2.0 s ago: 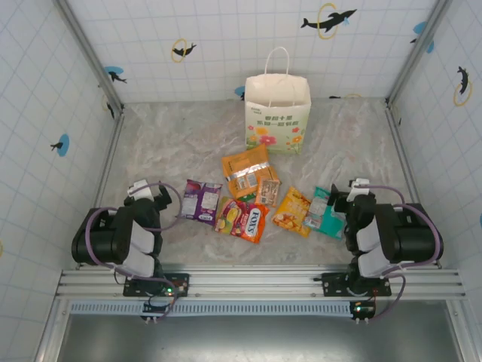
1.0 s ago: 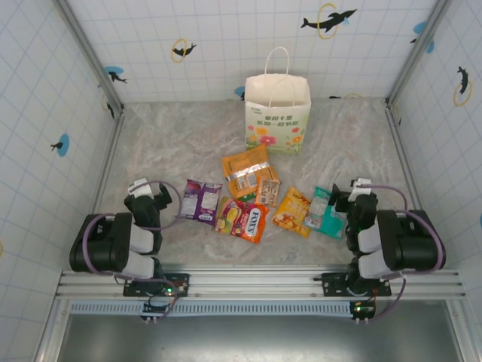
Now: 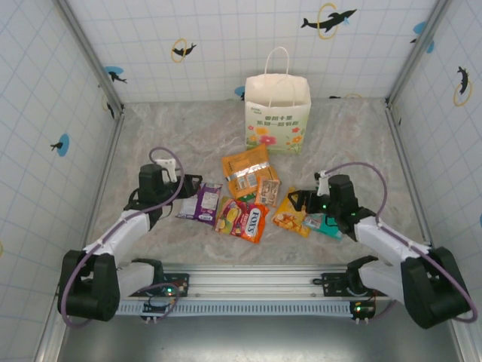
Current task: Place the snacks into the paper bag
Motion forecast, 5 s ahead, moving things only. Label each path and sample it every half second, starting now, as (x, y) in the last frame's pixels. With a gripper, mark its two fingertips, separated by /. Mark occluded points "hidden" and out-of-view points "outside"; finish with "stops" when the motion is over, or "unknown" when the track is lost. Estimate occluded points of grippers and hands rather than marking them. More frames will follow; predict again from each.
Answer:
small orange snack packet: (267, 192) (265, 192) (264, 192) (263, 192) (262, 188) (267, 181) (270, 166) (267, 118) (268, 79) (279, 52) (276, 50)
robot's left gripper: (189, 179)/(201, 178) (193, 183)/(203, 181) (194, 184)/(204, 182) (195, 187)/(204, 185) (194, 186)/(203, 185) (193, 185)/(203, 184) (194, 185)/(204, 183) (197, 170)/(206, 169) (203, 155)/(212, 154) (207, 151)/(216, 151) (212, 138)/(220, 138)
robot's right gripper: (289, 195)/(309, 195) (272, 196)/(289, 195) (268, 192)/(280, 191) (267, 190)/(274, 189) (271, 185)/(271, 185) (275, 179)/(275, 179) (278, 170)/(278, 170) (277, 119)/(277, 119) (280, 81)/(280, 81) (287, 55)/(287, 55) (284, 65)/(284, 65)

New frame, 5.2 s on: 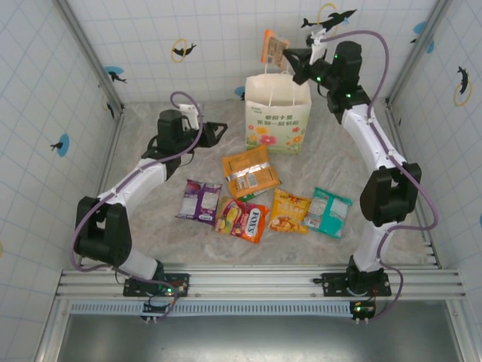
floral paper bag: (276, 113) (276, 113) (277, 113) (278, 113) (278, 113) (271, 113) (264, 113) (258, 113) (253, 114) (247, 114) (238, 114)
small orange snack packet: (275, 50) (287, 43) (284, 75) hidden hidden hidden hidden hidden hidden hidden hidden
robot's left gripper: (218, 127)/(227, 127) (229, 114)/(238, 113) (240, 105)/(248, 101) (240, 108)/(249, 104) (240, 101)/(249, 97) (237, 94)/(247, 88) (231, 94)/(243, 87) (220, 91)/(234, 84) (206, 94)/(219, 86) (213, 98)/(225, 91) (204, 99)/(211, 95)
robot's right gripper: (285, 51)/(285, 51) (296, 45)/(296, 45) (290, 79)/(297, 74) (310, 73)/(322, 73) (302, 87)/(314, 89) (281, 93)/(290, 95) (278, 97)/(288, 100) (276, 98)/(285, 101) (270, 98)/(279, 101) (261, 99)/(269, 102) (254, 101)/(263, 103)

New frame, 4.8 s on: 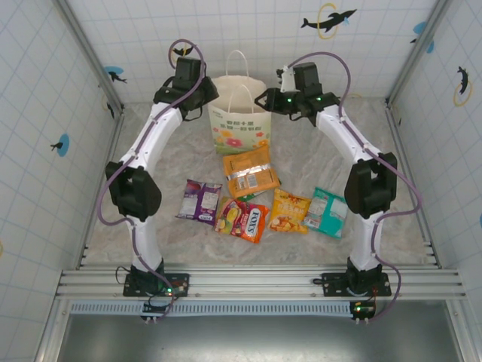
floral paper bag: (240, 114) (234, 114) (215, 122) (187, 135) (175, 143) stops
robot's left gripper: (205, 95)/(216, 89) (203, 99)/(203, 99) (180, 99)/(180, 99) (151, 116)/(151, 116) (134, 141)/(145, 135) (126, 135)/(142, 126) (156, 157)/(168, 150) (175, 190)/(185, 186) (179, 204)/(189, 199) stops
robot's right gripper: (255, 101)/(264, 103) (255, 101)/(265, 104) (258, 100)/(269, 103) (246, 113)/(257, 115) (234, 118)/(245, 119) (242, 130)/(254, 131) (260, 169)/(273, 170) (262, 206)/(275, 207) (270, 228)/(282, 231) (262, 227)/(274, 231) (255, 225)/(264, 228)

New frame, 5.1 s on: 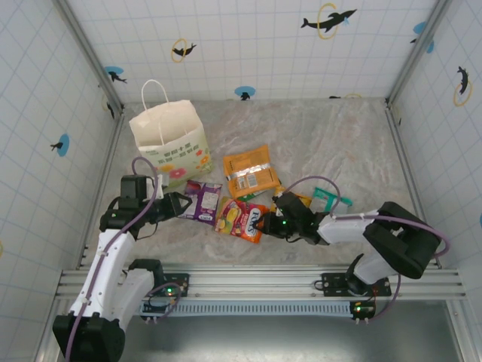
Fox's candy bag: (241, 219) (239, 218) (242, 212) (245, 201) (242, 202) (234, 204) (229, 190) (229, 165) (218, 140) (192, 115) (167, 91)
robot's left gripper: (181, 205)/(191, 201) (181, 204)/(191, 200) (183, 192)/(192, 193) (194, 189)/(204, 197) (204, 189)/(211, 202) (216, 195)/(221, 210) (219, 196)/(223, 207) (221, 187)/(221, 188) (216, 132)/(217, 133) (185, 84)/(187, 85) (154, 84)/(155, 84)
robot's right gripper: (254, 225)/(262, 228) (255, 226)/(257, 226) (258, 216)/(258, 216) (259, 201)/(259, 201) (257, 197)/(257, 197) (251, 195)/(251, 195) (245, 190)/(245, 190) (248, 180)/(252, 169) (263, 172)/(272, 162) (262, 175)/(270, 166) (261, 179)/(270, 169)

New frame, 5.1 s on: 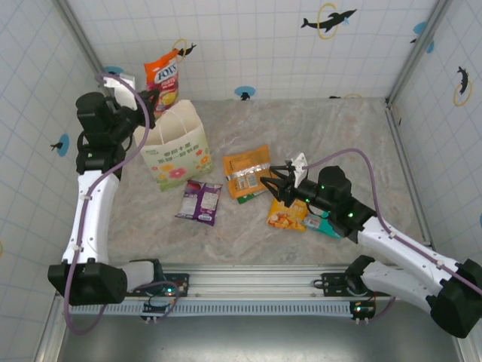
Fox's candy bag: (162, 86) (163, 108) (172, 146) (171, 148) hidden hidden hidden hidden hidden hidden hidden
large orange pouch: (249, 172) (249, 172) (249, 172) (249, 172) (249, 172) (249, 172) (248, 173) (247, 175) (246, 176) (244, 178) (242, 180)
robot's left gripper: (157, 91)/(158, 91) (158, 111)/(159, 111) (151, 108)/(160, 110) (150, 96)/(165, 98) (174, 105)/(188, 109) (186, 121)/(199, 128) (190, 122)/(201, 130) stops
robot's right gripper: (261, 179)/(269, 170) (258, 182)/(266, 173) (258, 183)/(266, 175) (261, 179)/(270, 173) (267, 162)/(281, 160) (260, 155)/(275, 153) (259, 163)/(267, 162) (263, 151)/(263, 151) (255, 152)/(264, 149) (246, 154)/(256, 152) (243, 156)/(249, 155)

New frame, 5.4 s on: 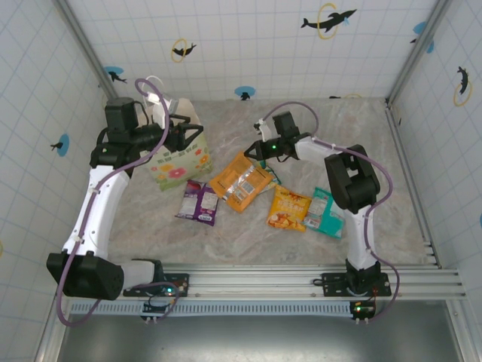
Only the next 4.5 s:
large orange pouch: (241, 182) (239, 190) (238, 195) (237, 197) (237, 198) (235, 198) (237, 197) (242, 186) (245, 173) (244, 170)
robot's left gripper: (191, 120)/(202, 129) (193, 122)/(204, 131) (193, 124)/(204, 133) (194, 126)/(205, 135) (195, 126)/(206, 135) (195, 126)/(206, 135) (195, 126)/(206, 135) (195, 127)/(206, 136) (201, 132)/(212, 143) (208, 141)/(219, 153)
robot's right gripper: (244, 154)/(245, 154) (248, 167)/(251, 167) (254, 190)/(261, 189) (263, 201)/(274, 200) (258, 200)/(270, 198) (251, 199)/(262, 195) (256, 199)/(257, 199) (260, 189)/(261, 188) (265, 178)/(265, 178) (268, 174)/(268, 173)

